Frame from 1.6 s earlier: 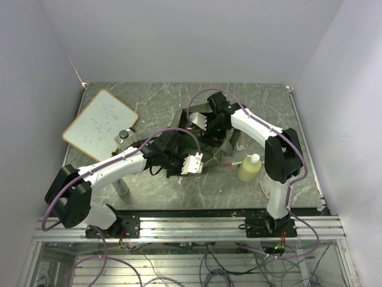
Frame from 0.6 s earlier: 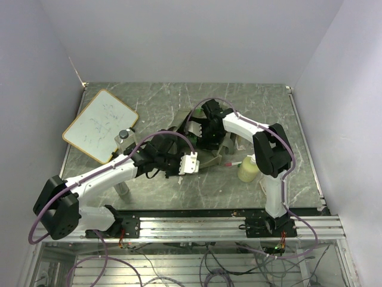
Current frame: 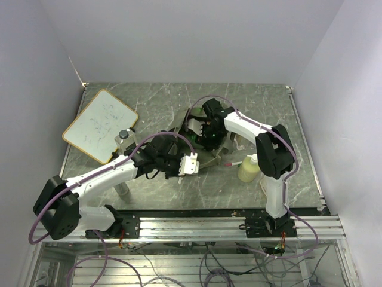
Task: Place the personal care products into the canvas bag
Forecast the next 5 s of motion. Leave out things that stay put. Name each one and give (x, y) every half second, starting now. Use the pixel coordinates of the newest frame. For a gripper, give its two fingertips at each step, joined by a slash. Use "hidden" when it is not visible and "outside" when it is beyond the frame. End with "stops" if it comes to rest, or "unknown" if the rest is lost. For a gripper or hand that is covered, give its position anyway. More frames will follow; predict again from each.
olive canvas bag: (201, 138) (202, 137) (203, 136) (202, 133) (201, 130) (200, 127) (201, 127) (201, 128) (201, 131) (201, 138) (202, 143)
green bottle with beige cap: (192, 138) (193, 138) (194, 139) (197, 137) (200, 135) (199, 135) (199, 134) (198, 136) (198, 139) (199, 142) (199, 142)
left gripper: (180, 176)/(177, 173) (180, 176)/(178, 173) (180, 176)/(178, 172) (183, 170)/(179, 167) (187, 161)/(182, 160) (183, 153)/(178, 153) (183, 152)/(178, 152) (184, 157)/(179, 156) (185, 164)/(180, 164) (186, 172)/(181, 171) (185, 177)/(180, 176)
right gripper: (201, 145)/(210, 148) (201, 140)/(210, 145) (201, 136)/(210, 141) (198, 132)/(208, 137) (195, 127)/(204, 131) (194, 126)/(203, 130) (194, 126)/(203, 129) (197, 127)/(206, 132) (201, 131)/(209, 137) (206, 140)/(215, 148) (206, 145)/(216, 151)

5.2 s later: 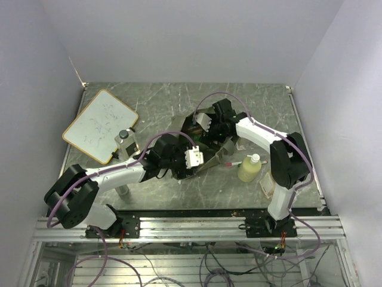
olive canvas bag: (202, 142) (202, 141) (202, 140) (202, 138) (202, 134) stops
left gripper: (185, 177)/(180, 176) (186, 176)/(181, 175) (186, 175)/(181, 174) (187, 172)/(183, 171) (191, 164)/(187, 164) (195, 161)/(190, 161) (195, 162)/(190, 162) (194, 162)/(189, 162) (193, 158)/(188, 158) stops
right gripper: (204, 141)/(213, 145) (201, 142)/(210, 147) (202, 142)/(211, 147) (204, 140)/(213, 146) (205, 135)/(214, 141) (205, 131)/(214, 138) (205, 129)/(214, 137) (206, 130)/(215, 137) (206, 135)/(215, 140) (206, 133)/(214, 139) (205, 130)/(214, 137)

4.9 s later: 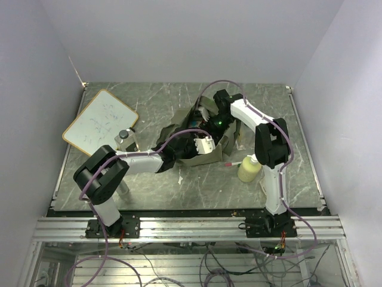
olive canvas bag: (201, 133) (200, 133) (197, 133) (195, 134) (195, 134) (194, 133) (192, 132) (195, 133) stops
left gripper: (193, 157)/(188, 157) (186, 157)/(182, 158) (186, 156)/(181, 157) (189, 152)/(184, 155) (194, 148)/(188, 151) (198, 145)/(192, 148) (201, 145)/(194, 149) (203, 148)/(195, 150) (208, 149)/(200, 151) stops
right gripper: (205, 130)/(214, 137) (205, 129)/(214, 139) (209, 135)/(215, 142) (211, 149)/(216, 152) (211, 165)/(215, 169) (212, 174)/(216, 177) (213, 174)/(217, 177) (216, 170)/(220, 174) (218, 169)/(222, 172) stops

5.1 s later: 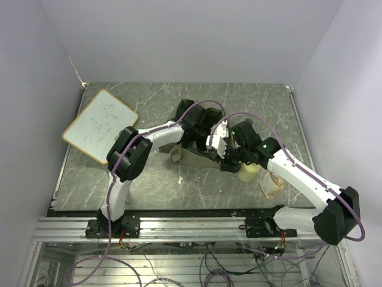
green bottle with beige cap: (194, 145) (193, 142) (192, 139) (193, 132) (195, 126) (195, 128) (193, 136) stops
left gripper: (207, 147)/(199, 149) (202, 141)/(195, 143) (202, 136)/(193, 139) (199, 126)/(192, 131) (200, 118)/(192, 123) (199, 118)/(191, 123) (196, 126)/(189, 132) (196, 128)/(188, 133) (194, 127)/(186, 133) (193, 127)/(185, 132) (197, 125)/(189, 132)
right gripper: (219, 167)/(223, 171) (220, 164)/(224, 167) (216, 151)/(224, 157) (212, 136)/(222, 144) (212, 126)/(222, 137) (205, 119)/(214, 128) (198, 120)/(206, 127) (197, 121)/(205, 128) (197, 119)/(205, 127) (200, 116)/(208, 124) (211, 110)/(219, 120)

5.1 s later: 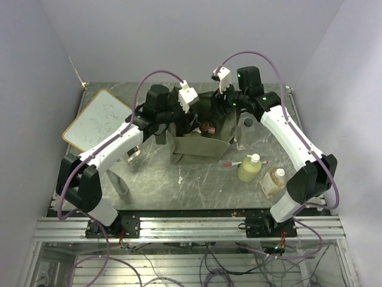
olive canvas bag: (198, 127) (199, 127) (200, 127) (200, 127) (200, 126) (202, 130) (204, 134) (205, 130) stops
left gripper: (198, 125)/(190, 132) (202, 126)/(194, 133) (204, 125)/(195, 133) (202, 127)/(192, 136) (199, 136)/(185, 143) (197, 154)/(187, 156) (195, 166)/(191, 164) (195, 162)/(190, 161) (195, 159)/(190, 158) stops
right gripper: (213, 109)/(220, 119) (215, 119)/(224, 127) (214, 125)/(223, 133) (216, 125)/(225, 133) (217, 123)/(226, 131) (214, 124)/(223, 131) (209, 127)/(218, 134) (207, 125)/(216, 132) (206, 123)/(215, 129) (207, 124)/(216, 130) (209, 124)/(218, 130)

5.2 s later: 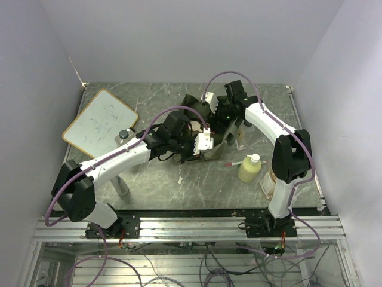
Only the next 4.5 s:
olive canvas bag: (207, 129) (205, 128) (205, 127) (205, 125) (206, 123) (207, 121) stops
left gripper: (196, 159)/(191, 158) (197, 158)/(192, 157) (196, 157)/(191, 156) (195, 155)/(190, 155) (194, 154)/(190, 154) (194, 153)/(189, 153) (195, 153)/(190, 153) stops
right gripper: (210, 124)/(219, 130) (209, 124)/(218, 130) (206, 122)/(216, 128) (204, 118)/(214, 125) (205, 115)/(215, 122) (210, 114)/(219, 122) (212, 121)/(221, 128) (210, 126)/(219, 132) (209, 124)/(218, 130) (208, 123)/(217, 129)

